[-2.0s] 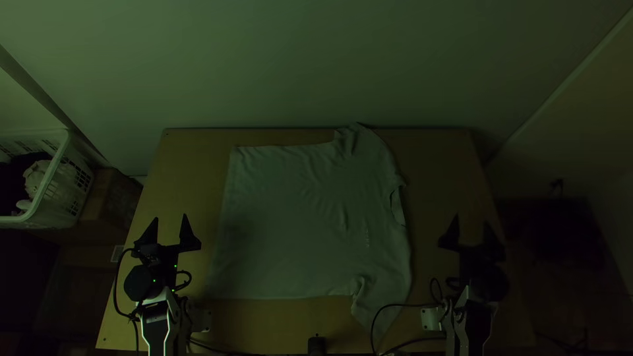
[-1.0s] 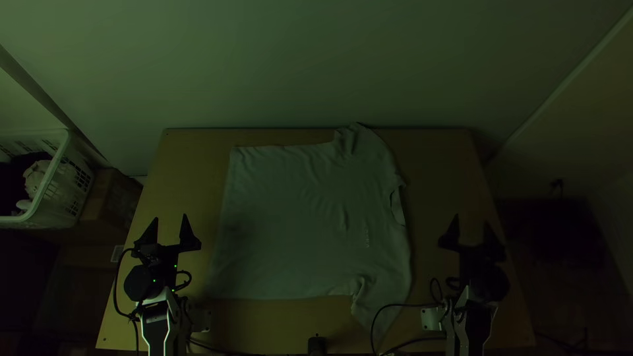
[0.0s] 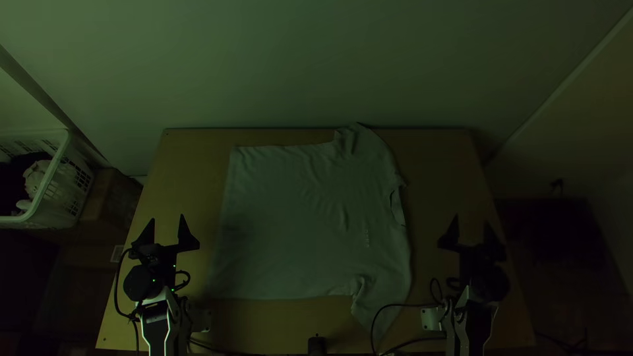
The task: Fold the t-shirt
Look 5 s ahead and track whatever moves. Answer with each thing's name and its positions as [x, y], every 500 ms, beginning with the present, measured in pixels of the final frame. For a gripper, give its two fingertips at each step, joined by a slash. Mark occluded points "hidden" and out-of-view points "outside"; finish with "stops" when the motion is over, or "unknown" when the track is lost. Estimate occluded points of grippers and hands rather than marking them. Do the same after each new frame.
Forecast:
robot's left gripper: [154, 219]/[186, 215] [147, 213]/[181, 209] [132, 191]/[169, 186] [130, 145]/[167, 143] [148, 114]/[183, 114] [171, 106]/[202, 106] [193, 116]/[220, 117] [209, 136]/[233, 138] [214, 144]/[238, 146] [218, 147]/[241, 149] [223, 145]/[246, 149]
robot's right gripper: [454, 214]/[485, 220] [464, 203]/[498, 209] [477, 171]/[514, 177] [477, 133]/[515, 137] [459, 106]/[495, 109] [429, 98]/[461, 99] [413, 100]/[440, 102] [404, 106]/[429, 111] [398, 112]/[423, 115] stops

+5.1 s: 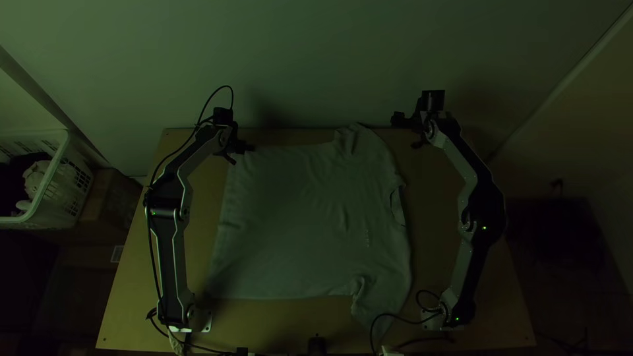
robot's left gripper: [224, 145]/[247, 149] [222, 146]/[244, 150] [219, 147]/[242, 150] [218, 145]/[241, 149] [214, 143]/[238, 145] [211, 138]/[235, 139] [211, 137]/[235, 137] [209, 144]/[233, 144] [206, 160]/[230, 160] [205, 171]/[230, 171] [207, 182]/[232, 182]
robot's right gripper: [395, 117]/[419, 121] [389, 121]/[412, 125] [376, 134]/[398, 138] [372, 140]/[393, 143] [376, 139]/[397, 142] [383, 130]/[406, 134] [385, 130]/[409, 134] [384, 141]/[408, 143] [383, 155]/[408, 157] [386, 170]/[411, 170] [387, 184]/[413, 185]

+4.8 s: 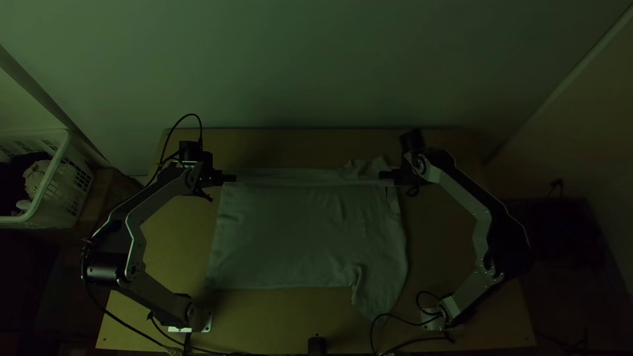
robot's left gripper: [206, 176]/[231, 177] [208, 188]/[233, 188] [205, 182]/[230, 183] [199, 200]/[225, 204] [192, 240]/[218, 250] [191, 262]/[214, 278] [191, 270]/[212, 289] [195, 271]/[214, 291] [199, 270]/[216, 291] stops
robot's right gripper: [386, 179]/[412, 180] [393, 188]/[419, 190] [403, 182]/[432, 185] [412, 197]/[442, 201] [402, 225]/[432, 226] [396, 242]/[425, 242] [395, 247]/[424, 247] [394, 260]/[422, 260] [393, 274]/[421, 273] [388, 287]/[415, 286] [381, 281]/[408, 278]

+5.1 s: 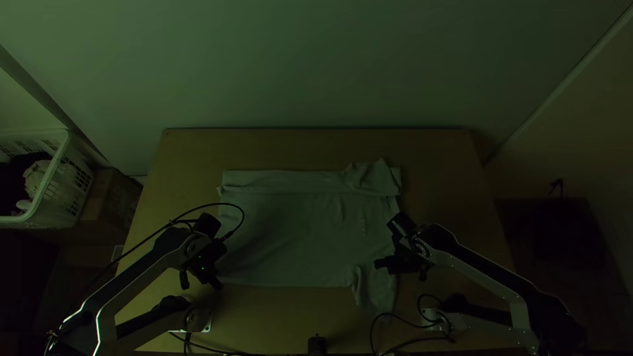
light grey t-shirt: [313, 228] [314, 220] [315, 211] [316, 203] [315, 196] [314, 192] stops
robot's left gripper: [198, 265]/[216, 285] [194, 250]/[214, 268] [203, 232]/[203, 232] [208, 209]/[208, 209] [215, 186]/[215, 186] [210, 170]/[231, 183] [212, 169]/[235, 178] [216, 176]/[236, 176] [209, 185]/[225, 180] [219, 192]/[233, 187] [240, 192]/[254, 188]
robot's right gripper: [377, 273]/[403, 270] [389, 259]/[415, 259] [392, 235]/[418, 236] [390, 211]/[416, 213] [387, 188]/[412, 190] [383, 171]/[407, 173] [396, 166]/[422, 166] [420, 144]/[448, 147] [432, 138]/[461, 144] [435, 138]/[466, 145] [434, 146]/[464, 152]

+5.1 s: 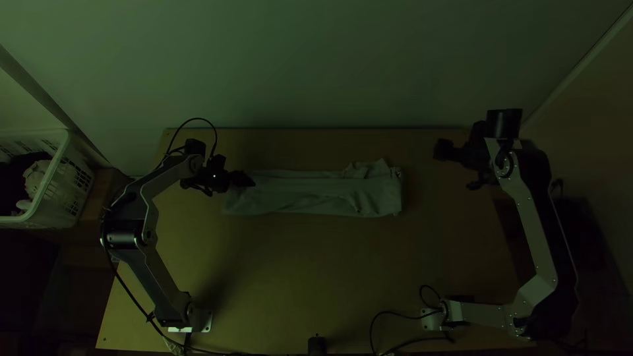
light grey t-shirt: [315, 191] [312, 191] [261, 190] [233, 191] [252, 187] [269, 186] [279, 187] [285, 186] stops
robot's left gripper: [242, 192]/[257, 188] [238, 189]/[256, 186] [185, 190]/[207, 186] [158, 189]/[184, 187] [193, 163]/[221, 168] [238, 159]/[264, 166] [273, 168]/[298, 177] [305, 163]/[329, 171] [275, 135]/[302, 140] [209, 116]/[241, 120] [144, 136]/[182, 136]
robot's right gripper: [434, 147]/[465, 154] [434, 156]/[464, 163] [432, 157]/[461, 163] [431, 159]/[460, 166] [437, 162]/[467, 170] [439, 170]/[469, 178] [439, 175]/[468, 183] [439, 181]/[468, 190] [439, 163]/[468, 171] [467, 135]/[504, 139] [504, 147]/[548, 152]

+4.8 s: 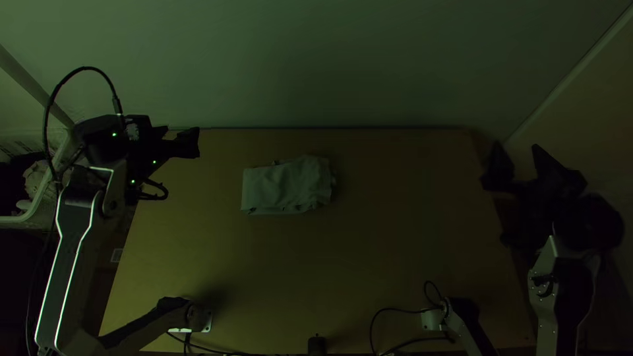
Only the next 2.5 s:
robot's left gripper: [167, 124]/[203, 126] [123, 155]/[163, 154] [130, 201]/[169, 198] [160, 215]/[193, 213] [156, 218]/[189, 215] [156, 218]/[189, 215]
robot's right gripper: [493, 137]/[535, 142] [503, 167]/[547, 171] [477, 207]/[517, 209] [441, 214]/[473, 216] [446, 217]/[476, 223] [446, 217]/[476, 223]

